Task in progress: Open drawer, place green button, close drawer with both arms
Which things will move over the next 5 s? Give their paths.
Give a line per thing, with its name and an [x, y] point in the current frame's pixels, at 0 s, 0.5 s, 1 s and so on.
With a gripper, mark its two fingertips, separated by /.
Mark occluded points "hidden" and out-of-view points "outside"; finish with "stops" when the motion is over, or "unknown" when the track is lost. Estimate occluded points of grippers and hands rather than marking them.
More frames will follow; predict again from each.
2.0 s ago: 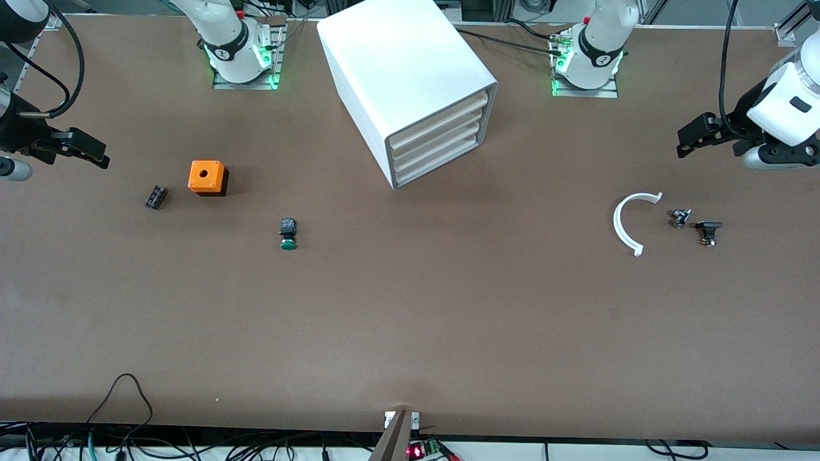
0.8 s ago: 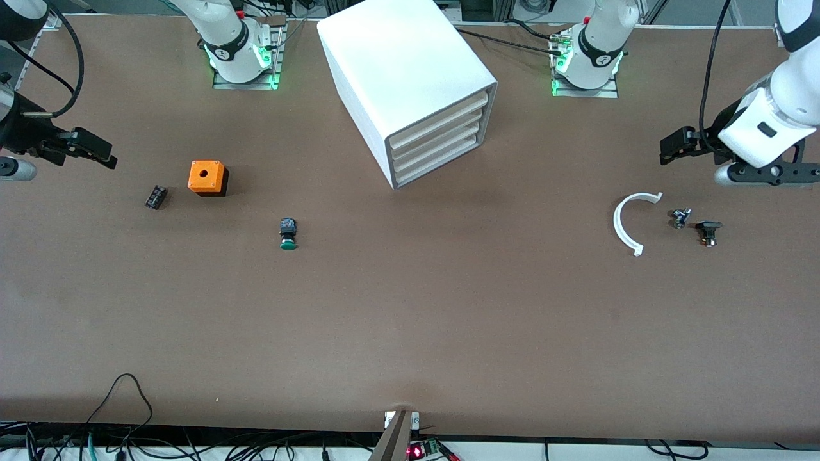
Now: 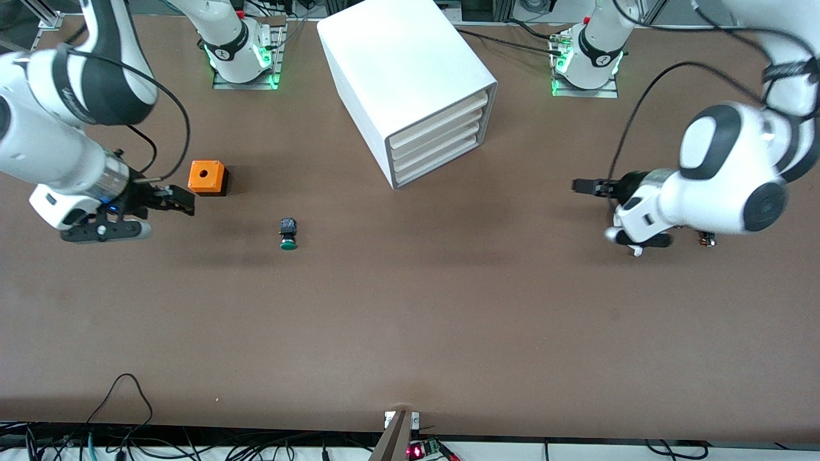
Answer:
green push button: [288, 233] [288, 233] [288, 233] [288, 233] [288, 233] [289, 234] [288, 239] [284, 251] [346, 238] hidden [450, 164]
white drawer: [418, 131] [418, 131] [418, 131] [418, 131] [419, 132] [439, 155] [453, 171] stops
robot's left gripper: [572, 185]/[606, 188] [480, 179]/[506, 180] [440, 147]/[465, 150] [444, 139]/[467, 144] [444, 138]/[456, 140] [463, 165]/[472, 167] [488, 198]/[501, 199] [534, 229]/[554, 228] [625, 207]/[661, 216] [665, 145]/[718, 154] [683, 157]/[735, 160]
robot's right gripper: [148, 215]/[191, 212] [204, 235]/[243, 230] [240, 238]/[275, 233] [263, 229]/[296, 226] [268, 229]/[300, 226] [275, 227]/[298, 226] [285, 230]/[299, 230] [274, 242]/[290, 240] [336, 231]/[351, 221] [411, 202]/[418, 186] [429, 186]/[427, 171]

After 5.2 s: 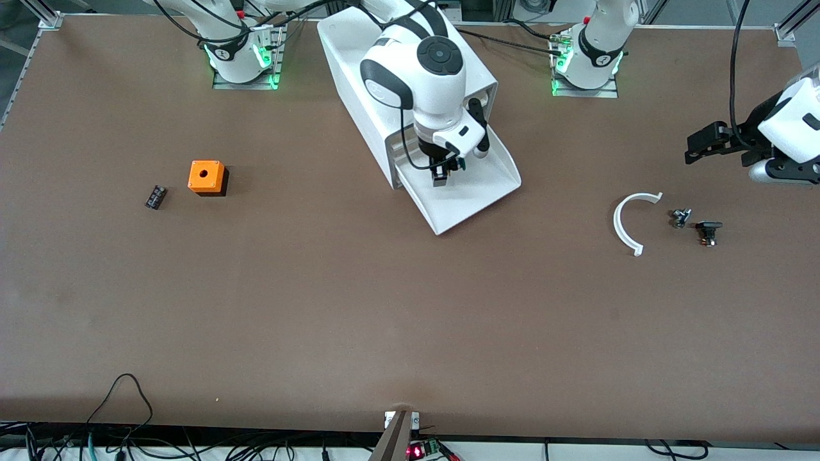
green push button: [450, 164] [457, 175] [456, 182] [456, 184] [456, 184] [456, 184] [456, 184] [456, 184] [455, 183] [455, 182] hidden
white drawer: [455, 174] [455, 174] [455, 174] [455, 174] [455, 174] [455, 174] [455, 174] [454, 173] [453, 172] [447, 165] [416, 129]
robot's left gripper: [688, 159]/[740, 162] [692, 161]/[744, 163] [692, 161]/[744, 163] [689, 166]/[740, 168] [689, 174]/[737, 176] [688, 177]/[738, 179] [636, 218]/[679, 218] [538, 241]/[573, 235] [482, 231]/[512, 222] [465, 212]/[494, 200] [432, 175]/[460, 163]
robot's right gripper: [437, 181]/[434, 166] [445, 193]/[442, 179] [448, 198]/[444, 176] [448, 216]/[451, 184] [370, 247]/[395, 210] [279, 255]/[323, 237] [202, 231]/[247, 236] [104, 219]/[150, 234] [49, 188]/[97, 199] [58, 184]/[109, 188] [63, 163]/[112, 168]

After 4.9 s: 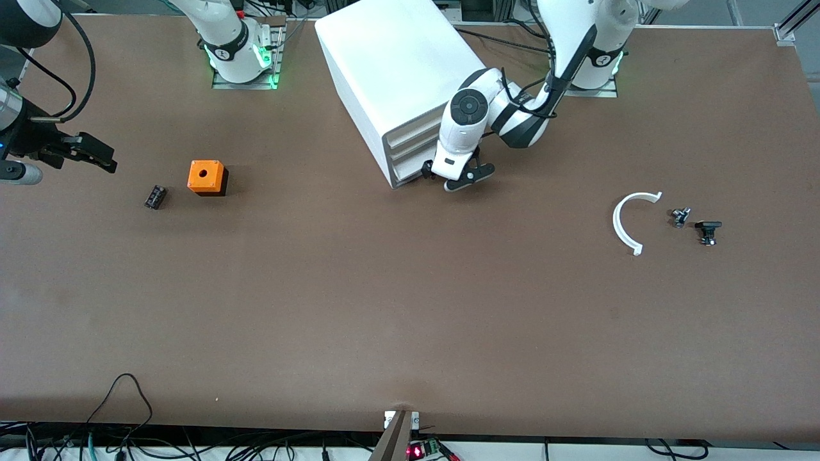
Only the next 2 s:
robot's left gripper: [431, 175]/[459, 163] [433, 183]/[462, 170] [493, 220]/[526, 208] [605, 179]/[649, 178] [660, 150]/[712, 150]

